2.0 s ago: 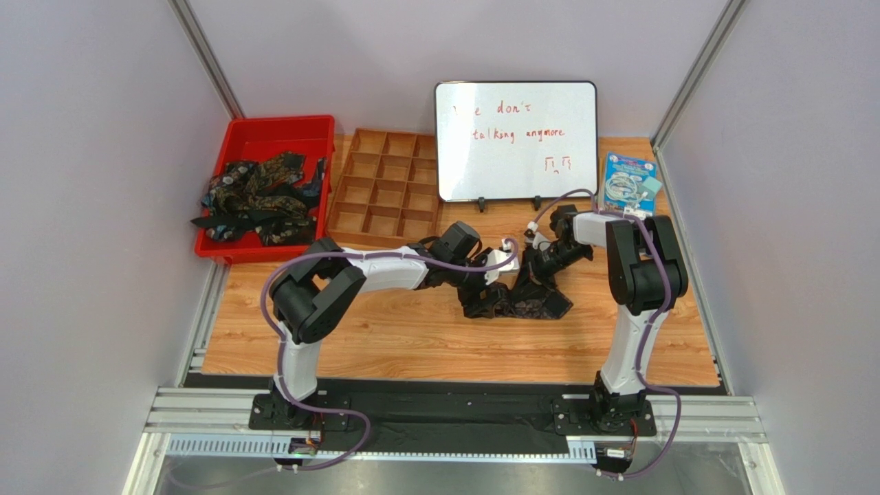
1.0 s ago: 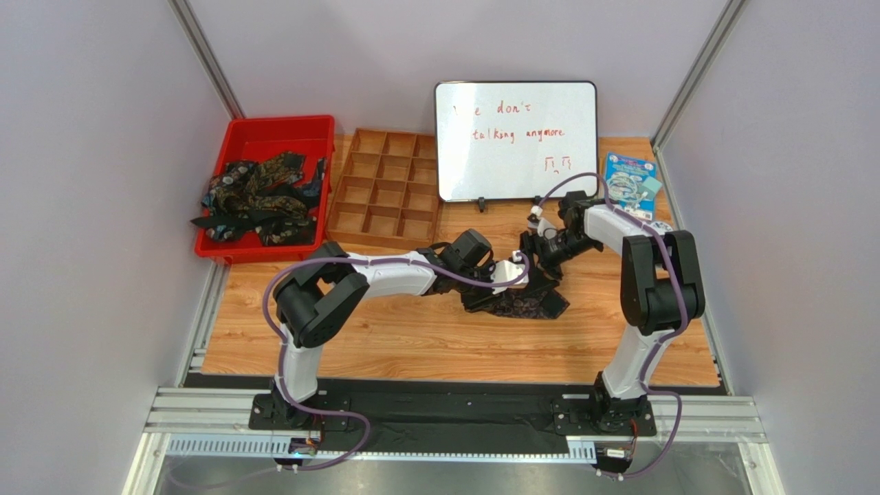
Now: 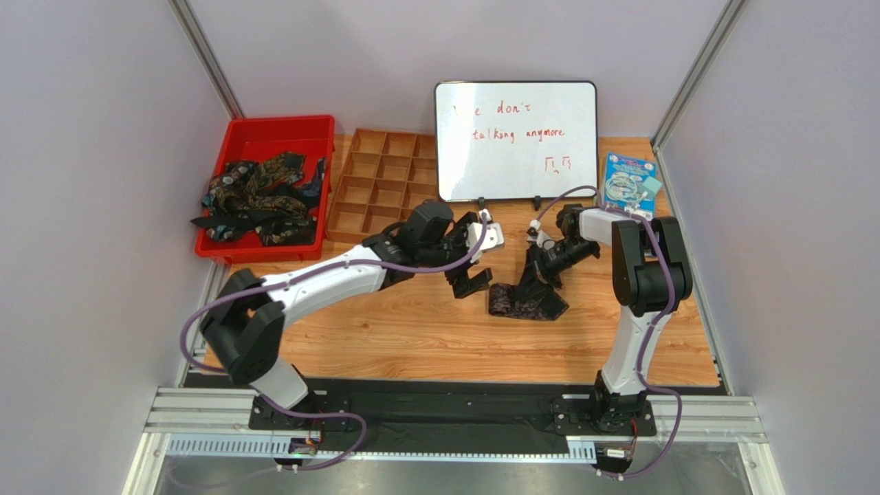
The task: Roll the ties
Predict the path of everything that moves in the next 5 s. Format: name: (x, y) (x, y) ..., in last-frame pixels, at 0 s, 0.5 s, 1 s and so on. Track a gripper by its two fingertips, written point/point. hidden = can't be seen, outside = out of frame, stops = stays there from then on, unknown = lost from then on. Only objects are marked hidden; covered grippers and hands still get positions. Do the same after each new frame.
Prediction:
dark patterned tie: (527, 301) (521, 304) (508, 308) (504, 309) (502, 308) (503, 307) (506, 306) (510, 304) (508, 303) (503, 303) (499, 304)
robot's left gripper: (480, 251)/(489, 287) (471, 266)/(479, 301) (487, 280)/(486, 316) (488, 295)/(486, 324) (486, 302)/(486, 315) (487, 299)/(488, 312) (484, 294)/(486, 320) (487, 284)/(489, 319) (506, 285)/(503, 319) (498, 304)/(497, 315) (497, 303)/(497, 314)
robot's right gripper: (516, 301)/(516, 301) (512, 305)/(512, 305) (499, 309)/(499, 309) (495, 312)/(495, 312) (497, 304)/(506, 308) (495, 301)/(505, 306) (503, 307)/(503, 307) (513, 311)/(513, 311) (513, 310)/(513, 310) (517, 302)/(523, 305) (514, 299)/(537, 310)

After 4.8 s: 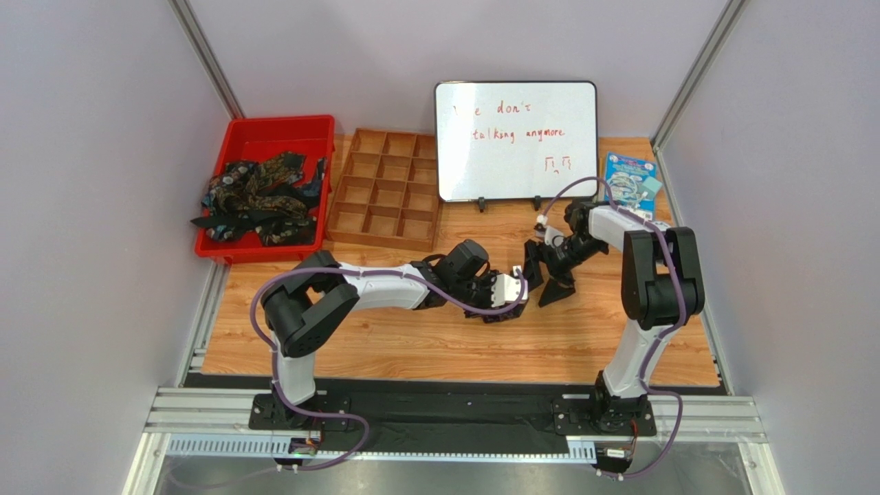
dark patterned tie: (499, 304) (499, 304) (499, 304) (499, 305) (499, 306) (499, 310) (501, 311) (501, 311) (501, 310) (497, 303) (458, 256)
robot's left gripper: (497, 303)/(497, 314) (497, 304)/(497, 315) (497, 304)/(497, 315) (500, 303)/(500, 314) (501, 305)/(501, 315) (501, 307)/(501, 318) (501, 309)/(501, 319) (501, 308)/(502, 318) (501, 308)/(502, 318) (484, 295)/(489, 326) (425, 271)/(442, 305)
robot's right gripper: (518, 296)/(538, 305) (504, 302)/(525, 314) (507, 297)/(530, 308) (497, 288)/(521, 297) (497, 292)/(516, 299) (499, 294)/(519, 301) (504, 297)/(521, 306) (504, 303)/(519, 314) (510, 304)/(512, 306) (510, 300)/(510, 300) (486, 257)/(486, 257)

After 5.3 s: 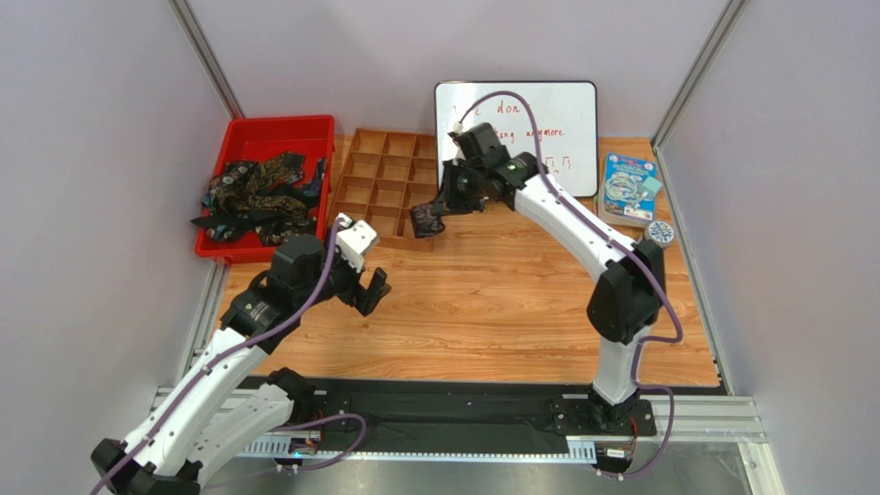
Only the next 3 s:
robot's left gripper: (362, 260)/(391, 287) (316, 255)/(354, 269) (315, 256)/(353, 269) (316, 258)/(354, 271) (322, 243)/(360, 258) (352, 232)/(384, 249) (345, 276)/(376, 292)
robot's right gripper: (438, 213)/(438, 213) (424, 211)/(424, 211) (423, 222)/(423, 222) (412, 221)/(429, 227) (415, 198)/(450, 208) (511, 207)/(546, 214) (544, 280)/(581, 277)

